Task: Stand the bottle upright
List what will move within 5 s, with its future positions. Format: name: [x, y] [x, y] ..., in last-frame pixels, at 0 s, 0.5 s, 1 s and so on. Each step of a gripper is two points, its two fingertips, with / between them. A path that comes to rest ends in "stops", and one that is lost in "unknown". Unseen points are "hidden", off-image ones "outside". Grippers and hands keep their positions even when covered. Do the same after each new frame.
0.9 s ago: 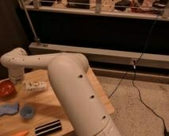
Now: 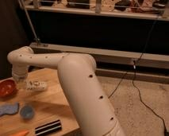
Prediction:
clear plastic bottle with white label: [34, 86] [34, 86] [34, 84] [34, 83] [34, 83] [35, 83] [35, 84] [36, 84] [36, 85] [37, 85] [38, 85]
robot's right gripper: [17, 90]/[14, 83] [17, 89]/[15, 82] [18, 87]/[16, 80] [19, 84]/[17, 77] [19, 83]/[18, 75] [22, 82]/[21, 74] [23, 81]/[23, 74] [25, 81]/[25, 74] [26, 81]/[26, 74] [28, 81]/[28, 74] [30, 85]/[29, 72]

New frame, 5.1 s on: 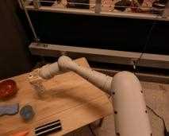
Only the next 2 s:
robot's right gripper: [30, 86]/[29, 71] [30, 87]/[29, 70] [30, 86]/[29, 69] [35, 84]/[33, 68] [44, 80]/[42, 64]

